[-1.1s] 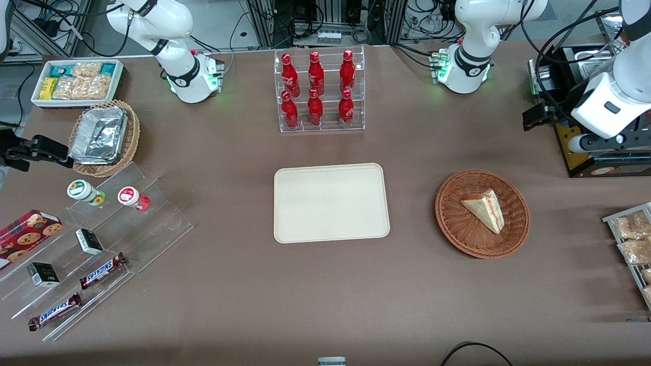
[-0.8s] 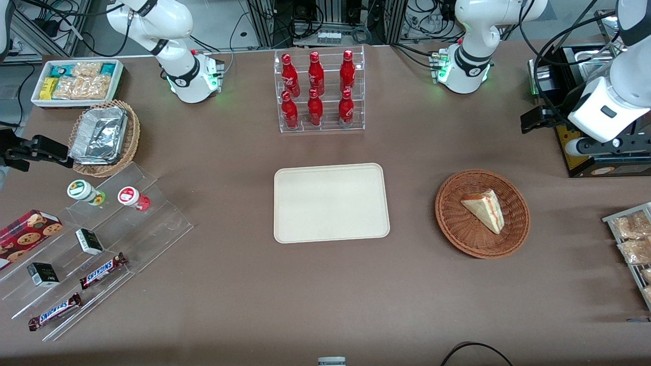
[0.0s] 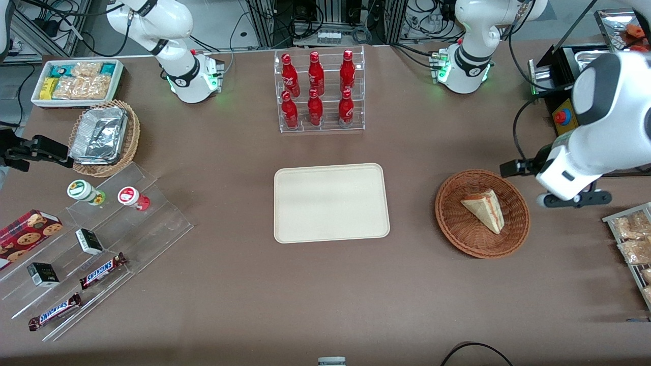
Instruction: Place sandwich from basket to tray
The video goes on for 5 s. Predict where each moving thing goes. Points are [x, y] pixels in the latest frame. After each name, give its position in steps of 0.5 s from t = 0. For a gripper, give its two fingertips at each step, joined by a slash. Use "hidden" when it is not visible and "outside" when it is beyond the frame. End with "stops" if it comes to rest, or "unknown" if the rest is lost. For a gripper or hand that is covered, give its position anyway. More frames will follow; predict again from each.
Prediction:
triangular sandwich: [485, 209] [485, 209] [485, 209] [485, 209] [485, 209] [485, 209] [485, 209] [485, 208] [476, 203] [430, 202] [385, 203]
gripper: [504, 174]/[541, 171] [493, 197]/[526, 194] [486, 206]/[516, 201] [485, 211]/[509, 196] [485, 208]/[506, 191] [482, 209]/[501, 192] [476, 212]/[494, 195] [482, 202]/[489, 196] [476, 195]/[480, 193] [428, 189]/[433, 187] [380, 190]/[385, 189]

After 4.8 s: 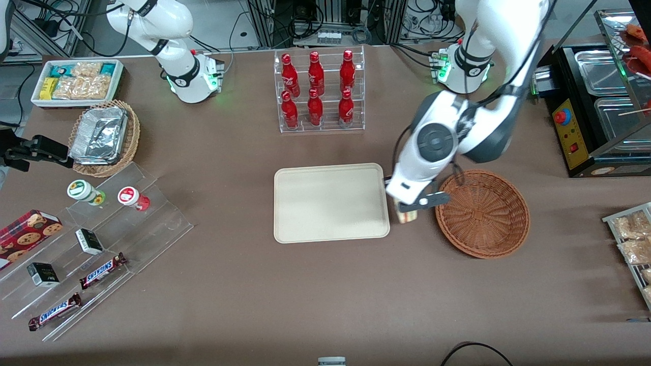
triangular sandwich: [404, 202] [364, 204] [342, 204] [336, 204] stops
gripper: [402, 186]/[407, 185] [364, 191]/[369, 190] [340, 192]/[345, 191] [334, 191]/[339, 191] [333, 193]/[338, 192] [325, 195]/[344, 192] [321, 185]/[350, 180] [335, 187]/[366, 185] [391, 192]/[424, 193] [455, 192]/[489, 196] [481, 178]/[518, 180]

